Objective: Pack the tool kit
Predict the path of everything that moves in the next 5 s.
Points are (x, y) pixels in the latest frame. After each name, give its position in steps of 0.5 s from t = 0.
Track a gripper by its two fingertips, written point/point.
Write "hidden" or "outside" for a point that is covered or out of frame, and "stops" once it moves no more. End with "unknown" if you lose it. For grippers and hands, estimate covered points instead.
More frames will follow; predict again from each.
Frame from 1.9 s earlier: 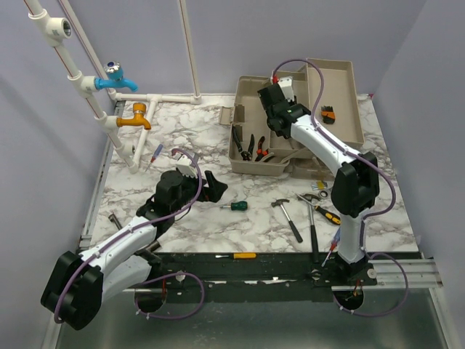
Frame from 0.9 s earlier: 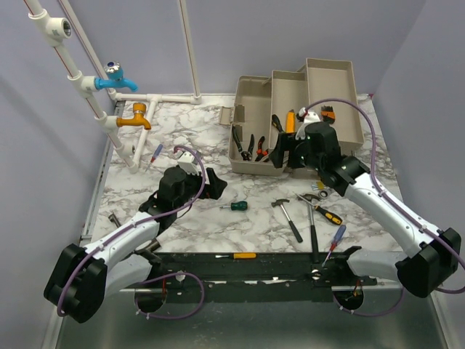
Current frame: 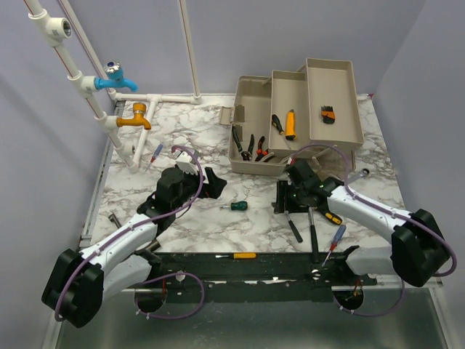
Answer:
small claw hammer: (288, 220) (288, 220) (275, 221) (272, 220) (273, 220) (275, 214) (277, 195) (278, 150) (282, 121) (283, 116) (283, 116)
robot's left gripper: (206, 177)/(226, 181) (206, 177)/(226, 181) (206, 177)/(226, 181) (206, 177)/(226, 181) (206, 176)/(226, 180) (206, 176)/(226, 180) (206, 176)/(226, 180) (206, 175)/(226, 180) (206, 175)/(226, 180) (205, 176)/(225, 180) (208, 153)/(229, 153)
robot's right gripper: (275, 211)/(288, 211) (277, 215)/(287, 214) (270, 212)/(272, 212) (270, 213)/(281, 213) (270, 214)/(275, 213) (273, 205)/(273, 205) (278, 195)/(278, 195) (279, 134)/(279, 134) (284, 99)/(285, 99) (279, 103)/(291, 102) (290, 116)/(303, 116)

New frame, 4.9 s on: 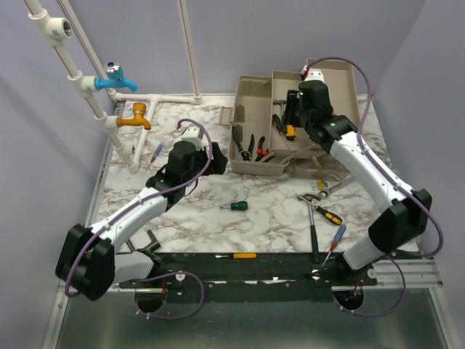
beige cantilever toolbox with clear lid: (296, 121) (296, 121) (286, 124) (278, 127) stops
small claw hammer: (283, 116) (283, 116) (272, 121) (265, 124) stops
black and yellow screwdriver: (322, 211) (322, 211) (322, 211) (322, 211) (322, 211) (322, 211) (320, 209) (318, 203) (326, 192) (346, 174) (339, 138)
orange utility knife: (291, 124) (291, 124) (281, 129) (274, 132) stops
hex key set in orange holder: (328, 115) (328, 115) (317, 119) (311, 121) stops
robot's left gripper: (205, 158)/(226, 159) (223, 146)/(235, 146) (221, 149)/(221, 149) (210, 159)/(212, 159) (201, 165)/(215, 162) (200, 163)/(214, 160) stops
robot's right gripper: (286, 113)/(299, 114) (313, 131)/(327, 135) (302, 184)/(315, 189) (312, 202)/(326, 222) (333, 202)/(335, 228) (337, 203)/(336, 227) (337, 209)/(336, 218) (339, 204)/(339, 210) (346, 188)/(347, 196) (379, 164)/(381, 171) (365, 118)/(368, 124)

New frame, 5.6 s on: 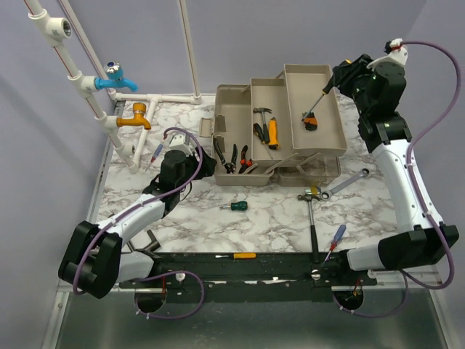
black and yellow screwdriver: (325, 91) (311, 106) (307, 111) (294, 114) stops
blue and red screwdriver: (335, 243) (335, 243) (335, 243) (335, 243) (335, 243) (335, 243) (335, 243) (335, 243) (335, 243) (327, 239) (316, 231)
large claw hammer: (312, 227) (312, 227) (312, 227) (312, 227) (312, 227) (312, 227) (312, 227) (312, 227) (312, 227) (312, 227) (291, 220)
robot's left gripper: (200, 162)/(215, 160) (201, 163)/(215, 161) (202, 163)/(217, 161) (203, 163)/(217, 161) (203, 162)/(218, 160) (202, 160)/(216, 158) (197, 160)/(211, 157) (191, 177)/(205, 174) stops
robot's right gripper: (337, 69)/(344, 72) (314, 84)/(321, 86) (307, 89)/(316, 90) (314, 78)/(334, 84) (332, 119)/(350, 132) (339, 156)/(356, 174) (338, 180)/(353, 201) (337, 201)/(355, 219) (329, 218)/(345, 236) (328, 219)/(337, 229) (329, 220)/(331, 222)

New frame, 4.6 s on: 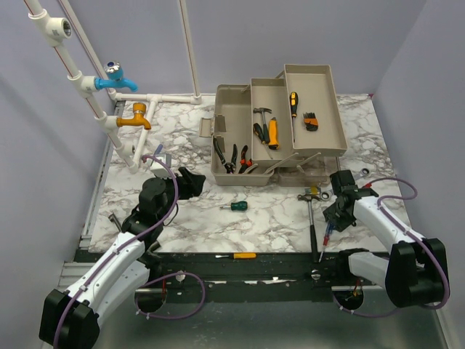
blue and red screwdriver: (326, 238) (316, 226) (316, 190) (325, 157) (302, 130) (273, 119) (273, 122) hidden hidden hidden hidden
large claw hammer: (312, 227) (291, 220) stops
robot's left gripper: (189, 177)/(203, 175) (187, 177)/(202, 175) (186, 177)/(201, 176) (185, 176)/(201, 176) (185, 177)/(206, 178) (185, 177)/(206, 178) (185, 177)/(206, 178) (186, 179)/(208, 179) (190, 176)/(211, 176) (195, 172)/(215, 170) (200, 169)/(221, 167)
robot's right gripper: (328, 220)/(335, 227) (329, 218)/(331, 220) (329, 171)/(331, 173) (347, 135)/(350, 137) (316, 101)/(318, 102) (265, 98)/(268, 98) (271, 93)/(274, 93) (266, 100)/(286, 99) (316, 83)/(337, 87) (368, 115)/(384, 125) (350, 140)/(359, 150)

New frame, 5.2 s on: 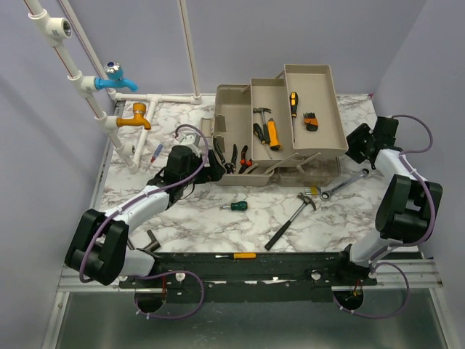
beige cantilever toolbox with clear lid: (278, 127) (278, 127) (278, 127) (278, 127) (277, 128) (275, 127) (276, 123) (276, 119) (274, 118) (270, 118) (265, 121)
small claw hammer: (264, 125) (264, 125) (264, 125) (264, 125) (263, 125) (258, 123) (252, 121) (250, 120) hidden hidden hidden
black and yellow screwdriver: (294, 114) (294, 114) (294, 114) (294, 114) (291, 114) (279, 111) (264, 106) (258, 105) hidden hidden (244, 114)
orange utility knife: (273, 135) (273, 135) (273, 135) (273, 135) (271, 135) (264, 133) (259, 132) hidden hidden hidden hidden
hex key set in orange holder: (310, 121) (310, 121) (310, 121) (310, 121) (307, 122) (295, 120) (281, 116) (275, 113) hidden (261, 126) (260, 127)
robot's left gripper: (204, 172)/(224, 170) (207, 171)/(226, 170) (207, 171)/(226, 170) (208, 171)/(227, 170) (208, 170)/(227, 169) (210, 172)/(226, 171) (212, 171)/(226, 171) (229, 174)/(242, 176) (231, 174)/(245, 177) (229, 176)/(241, 177) (212, 174)/(225, 174)
robot's right gripper: (339, 143)/(347, 152) (343, 134)/(351, 142) (334, 145)/(340, 150) (334, 145)/(337, 147) (335, 151)/(337, 151) (336, 136)/(338, 136) (328, 121)/(330, 121) (312, 101)/(314, 101) (284, 104)/(285, 104) (255, 113)/(264, 107) (243, 118)/(255, 110)

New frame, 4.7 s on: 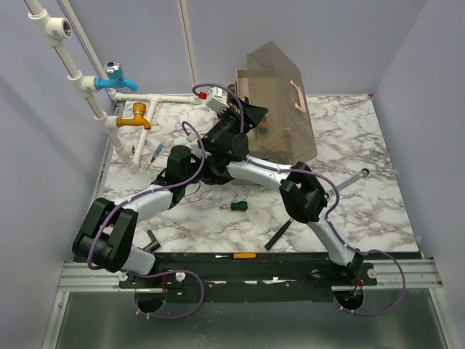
beige cantilever toolbox with clear lid: (270, 118) (261, 123) (257, 126) (257, 126) (257, 126) (257, 126) (258, 126) (260, 128) (271, 133) (275, 135) (275, 135)
black and yellow screwdriver: (245, 113) (244, 114) (244, 115) (245, 115) (245, 115) (245, 115) (245, 115) (247, 116) (261, 123) (266, 125) (266, 125)
hex key set in orange holder: (262, 126) (259, 128) (257, 129) (257, 129) (257, 129) (257, 129) (258, 129) (260, 130) (271, 136) (275, 138) (275, 138)
robot's left gripper: (226, 172)/(238, 173) (203, 172)/(217, 171) (184, 170)/(201, 167) (184, 172)/(202, 169) (187, 173)/(205, 170) (201, 154)/(218, 148) (209, 146)/(224, 137) (214, 139)/(226, 129) (233, 156)/(244, 148) (209, 149)/(221, 140) (224, 148)/(224, 148)
robot's right gripper: (255, 113)/(265, 107) (235, 121)/(248, 113) (231, 118)/(248, 111) (259, 116)/(289, 119) (261, 119)/(294, 119) (265, 90)/(292, 93) (266, 110)/(288, 114) (270, 111)/(287, 114) (286, 120)/(303, 122) stops

